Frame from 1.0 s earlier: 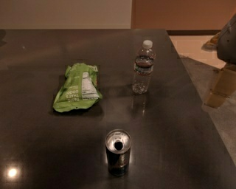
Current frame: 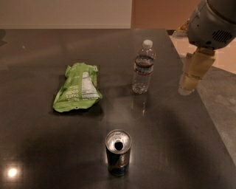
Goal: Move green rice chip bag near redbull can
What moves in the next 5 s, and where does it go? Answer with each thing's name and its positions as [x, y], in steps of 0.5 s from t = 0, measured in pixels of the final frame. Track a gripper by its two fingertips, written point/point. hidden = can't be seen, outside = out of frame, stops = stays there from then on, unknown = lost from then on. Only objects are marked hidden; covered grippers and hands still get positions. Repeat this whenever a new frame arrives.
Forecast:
robot gripper: [173, 36]/[184, 93] [148, 27]/[161, 81] [122, 21]/[139, 73] [98, 33]/[124, 83] [80, 45]/[115, 89] [65, 56]/[108, 94] [52, 65]/[102, 96] [48, 71]/[101, 92] [50, 73]/[103, 88] [56, 77]/[101, 87] [69, 83]/[93, 88]

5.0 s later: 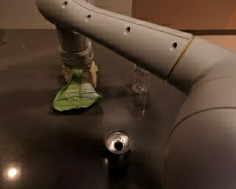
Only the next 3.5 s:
green rice chip bag: [79, 87] [80, 87] [85, 87] [93, 88] [103, 93] [106, 102] [109, 111] [111, 117]
robot gripper: [69, 83]/[93, 88] [72, 82]/[94, 87] [77, 82]/[98, 87] [84, 82]/[107, 89] [93, 87]/[118, 93] [96, 93]/[121, 100] [98, 99]/[124, 107] [100, 103]/[126, 111]

